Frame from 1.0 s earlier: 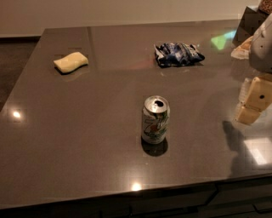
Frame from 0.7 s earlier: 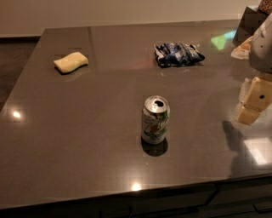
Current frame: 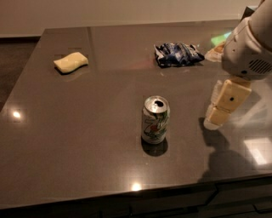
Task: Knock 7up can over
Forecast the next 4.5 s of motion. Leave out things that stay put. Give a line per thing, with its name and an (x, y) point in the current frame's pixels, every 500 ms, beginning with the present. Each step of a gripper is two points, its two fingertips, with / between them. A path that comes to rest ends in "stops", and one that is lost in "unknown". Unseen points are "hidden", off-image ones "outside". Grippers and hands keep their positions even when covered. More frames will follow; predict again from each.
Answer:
7up can: (156, 120) (156, 120) (156, 120) (156, 120) (156, 120) (154, 117) (155, 111) (158, 103) (154, 99) (153, 100)
robot gripper: (209, 127)/(206, 57) (189, 132)/(187, 63) (170, 140)/(169, 73) (161, 143)/(159, 79) (153, 142)/(150, 87) (147, 129)/(146, 94) (148, 120)/(147, 92) (150, 112)/(151, 85) (147, 108)/(148, 82) (145, 109)/(147, 83)

